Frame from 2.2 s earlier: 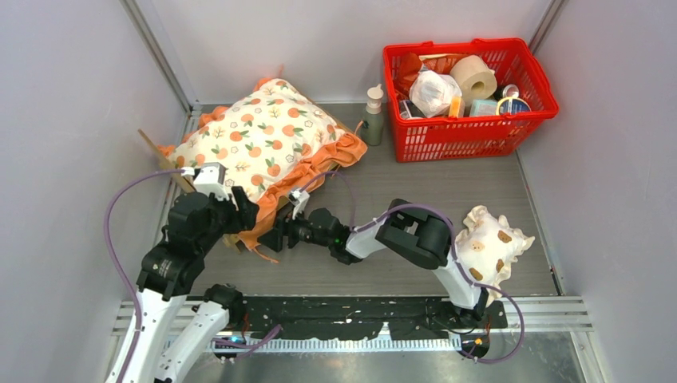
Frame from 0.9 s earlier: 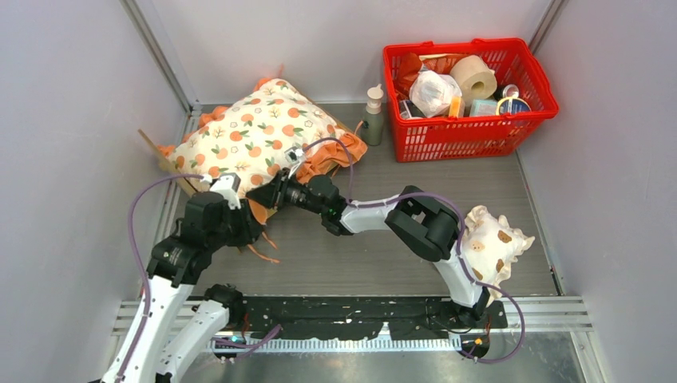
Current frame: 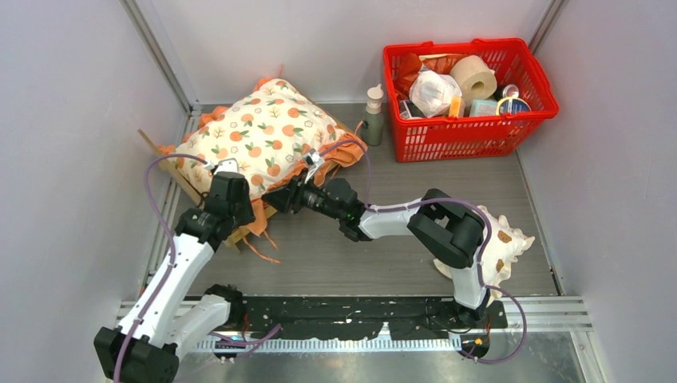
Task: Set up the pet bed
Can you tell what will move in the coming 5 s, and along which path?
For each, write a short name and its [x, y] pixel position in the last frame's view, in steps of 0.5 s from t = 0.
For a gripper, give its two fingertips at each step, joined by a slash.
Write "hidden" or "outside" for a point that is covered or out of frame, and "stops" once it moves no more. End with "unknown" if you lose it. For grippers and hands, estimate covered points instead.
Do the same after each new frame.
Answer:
robot's left gripper: [239, 213]/[249, 211] [236, 211]/[246, 209] [236, 211]/[246, 208] [237, 210]/[247, 207] [255, 192]/[264, 201] [280, 240]/[276, 252] [275, 256]/[268, 264] [276, 254]/[268, 261] [272, 254]/[264, 262] [263, 256]/[262, 257] [283, 224]/[283, 224]
robot's right gripper: [262, 198]/[270, 192] [268, 237]/[278, 227] [260, 242]/[272, 231] [269, 238]/[270, 237] [268, 233]/[268, 233] [276, 221]/[277, 221] [278, 218]/[278, 217] [282, 218]/[282, 217] stops

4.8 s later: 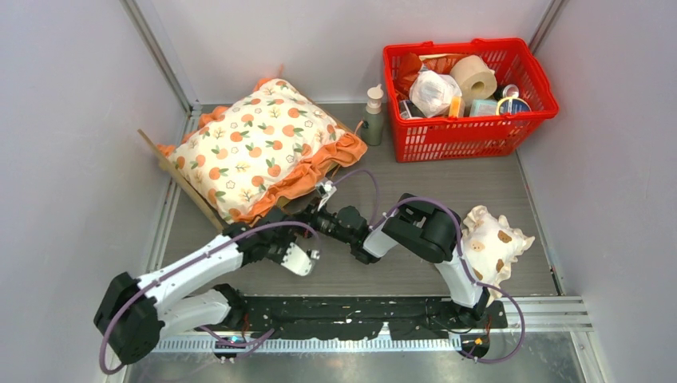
robot's left gripper: [274, 239]/[274, 239] [283, 220]/[284, 220] [284, 217]/[284, 217] [278, 208]/[279, 208] [280, 215]/[281, 215] [283, 213]/[283, 213] [286, 212]/[286, 212] [278, 212]/[278, 212] [270, 213]/[270, 213] [262, 212]/[262, 212] [255, 214]/[255, 214]
robot's right gripper: [283, 217]/[283, 217] [281, 220]/[282, 220] [275, 222]/[275, 221] [268, 229]/[268, 229] [272, 226]/[272, 225] [269, 226]/[269, 225] [277, 232]/[278, 231] [272, 248]/[280, 237] [272, 260]/[281, 248] [262, 251]/[268, 244] [271, 253]/[272, 253]

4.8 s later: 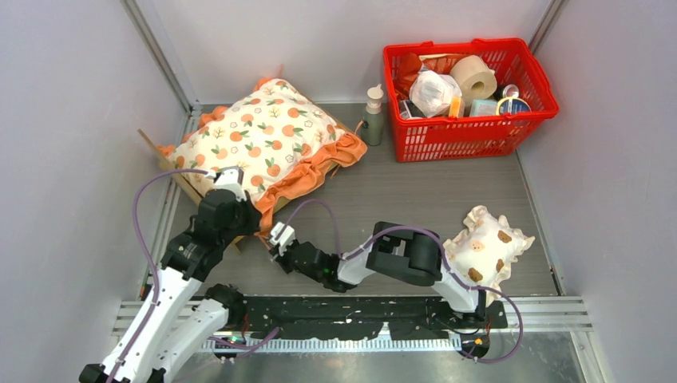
robot's left gripper: [259, 213]/[259, 213] [243, 215]/[243, 215] [254, 222]/[254, 222] [269, 231]/[270, 231] [272, 231]/[278, 246] [264, 237]/[265, 239] [254, 214]/[260, 222] [196, 181]/[217, 180] [227, 201]/[246, 206] [211, 203]/[232, 210] [241, 211]/[256, 224]
robot's right gripper: [271, 251]/[271, 251] [259, 241]/[260, 241] [256, 224]/[256, 224] [257, 223]/[257, 223] [258, 222]/[258, 221] [257, 219]/[258, 219] [279, 228]/[281, 227] [302, 204]/[312, 201] [303, 185]/[314, 183] [288, 219]/[297, 213] [278, 256]/[285, 247]

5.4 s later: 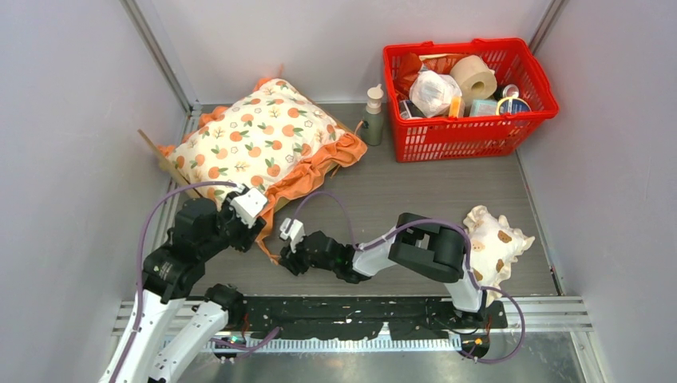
robot's left gripper: [249, 212]/[263, 225] [238, 204]/[255, 213] [256, 215]/[265, 228] [270, 235]/[273, 249] [267, 229]/[272, 243] [267, 229]/[272, 241] [271, 227]/[276, 238] [275, 231]/[275, 231] [268, 228]/[268, 228] [262, 232]/[262, 232] [266, 241]/[266, 241]
robot's right gripper: [280, 262]/[285, 252] [282, 259]/[282, 258] [278, 246]/[278, 246] [272, 233]/[273, 232] [274, 224]/[275, 223] [275, 227]/[275, 226] [280, 225]/[281, 224] [281, 223]/[281, 222] [289, 225]/[289, 225] [290, 226]/[291, 226] [284, 218]/[285, 217]

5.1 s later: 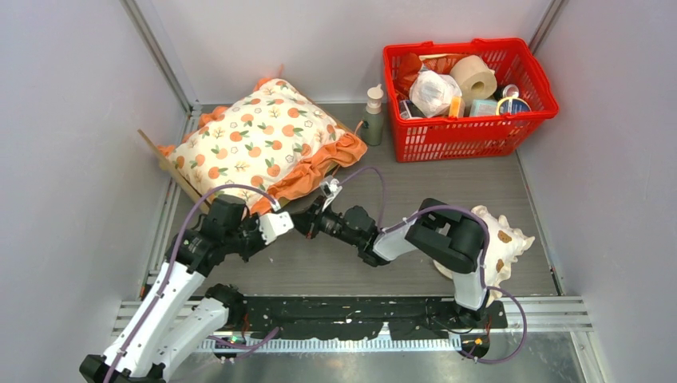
robot's left gripper: [267, 242]/[267, 242] [269, 244]/[269, 244] [270, 240]/[270, 240] [270, 238]/[270, 238] [267, 238]/[267, 238] [264, 232]/[264, 232] [263, 233]/[263, 233] [260, 236]/[260, 236] [259, 237]/[259, 237] [260, 241]/[265, 252] [254, 228]/[261, 238]
robot's right gripper: [284, 217]/[284, 216] [265, 208]/[265, 208] [249, 225]/[249, 225] [242, 229]/[243, 229] [246, 231]/[247, 229] [266, 228]/[269, 227] [283, 244]/[290, 235] [271, 256]/[278, 242] [280, 246]/[280, 245] [276, 230]/[277, 230] [264, 228]/[264, 228]

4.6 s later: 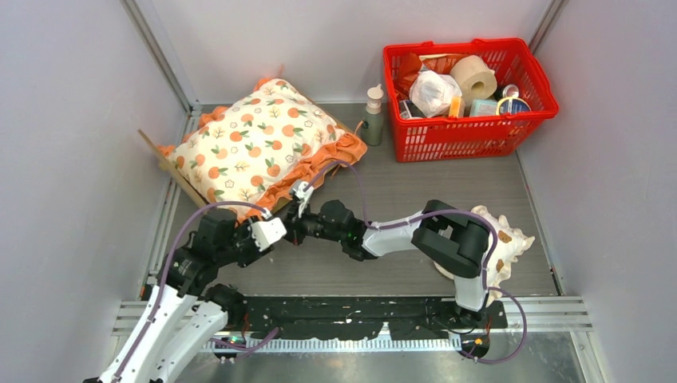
robot's left gripper: [257, 235]/[264, 248] [255, 229]/[261, 237] [257, 226]/[263, 236] [262, 228]/[263, 229] [264, 224]/[264, 224] [265, 220]/[266, 220] [266, 220]/[266, 221] [263, 220]/[263, 220] [253, 222]/[253, 223] [246, 224]/[246, 225] [237, 220]/[237, 220]
robot's right gripper: [270, 229]/[270, 228] [262, 229]/[262, 229] [261, 229]/[261, 229] [263, 225]/[263, 225] [284, 230]/[290, 223] [259, 254]/[267, 236] [249, 245]/[258, 228] [258, 240]/[258, 240] [265, 233]/[265, 233] [271, 233]/[272, 232] [270, 236]/[270, 236]

